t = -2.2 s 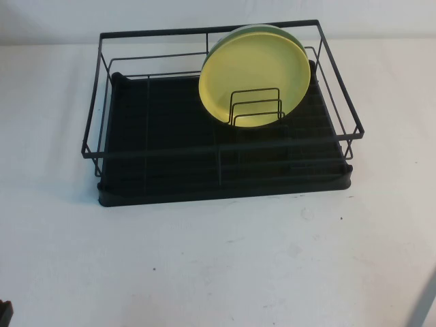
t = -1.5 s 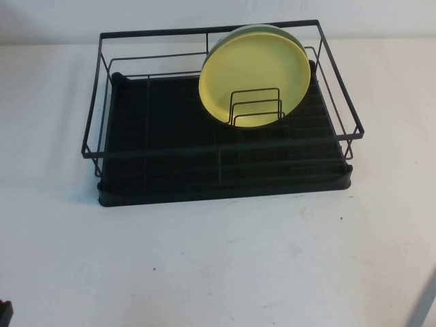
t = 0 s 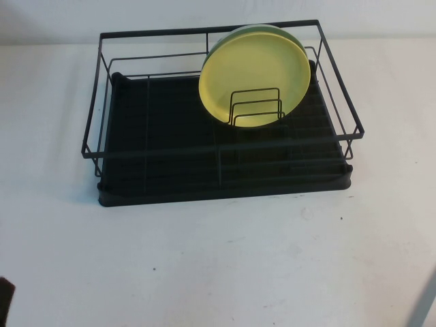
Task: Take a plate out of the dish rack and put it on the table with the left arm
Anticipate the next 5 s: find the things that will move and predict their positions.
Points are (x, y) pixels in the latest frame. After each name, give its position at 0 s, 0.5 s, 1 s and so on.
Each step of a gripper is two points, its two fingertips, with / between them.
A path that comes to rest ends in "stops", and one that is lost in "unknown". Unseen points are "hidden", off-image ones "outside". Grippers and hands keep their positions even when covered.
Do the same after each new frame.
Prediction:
robot's left gripper: (9, 290)/(9, 290) outside outside (59, 27)/(62, 30) (215, 6)/(232, 46) (255, 33)/(271, 67) (254, 29)/(269, 58) (252, 26)/(267, 52) (252, 26)/(265, 46) (251, 30)/(264, 50) (250, 31)/(263, 50)

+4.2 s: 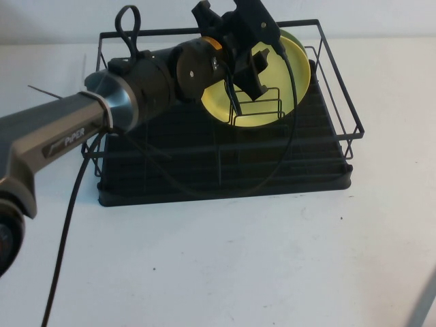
yellow plate: (255, 80) (255, 80) (255, 80) (256, 80) (261, 79) (266, 78) (270, 77) (268, 78) (267, 79) (268, 66) (263, 8)
pale green plate: (254, 72) (254, 72) (254, 72) (254, 72) (254, 72) (254, 72) (254, 72) (254, 72) (254, 72) (251, 59) (247, 53)
black wire dish rack: (222, 120) (222, 120) (222, 120) (222, 120) (222, 120) (222, 120) (222, 120) (222, 120) (222, 120) (224, 113) (222, 110)
robot's left gripper: (252, 31)/(265, 51) (251, 31)/(264, 50) (249, 26)/(263, 45) (254, 32)/(265, 47) (255, 36)/(256, 37) (256, 36)/(256, 38) (255, 37)/(260, 46) (250, 38)/(261, 54) (244, 48)/(257, 62) (247, 45)/(251, 49) outside

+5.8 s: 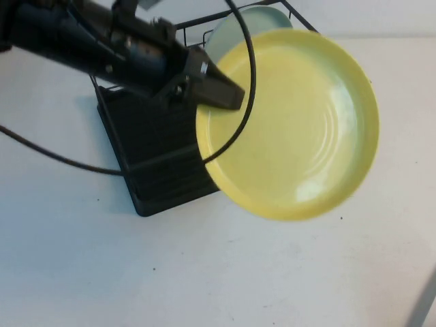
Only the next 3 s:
yellow plate: (287, 125) (256, 239) (237, 258) stops
robot's left gripper: (237, 101)/(241, 101) (202, 244)/(205, 243) (191, 243)/(202, 241) (164, 198)/(179, 204) (115, 216)/(115, 216) (10, 242)/(11, 242) outside

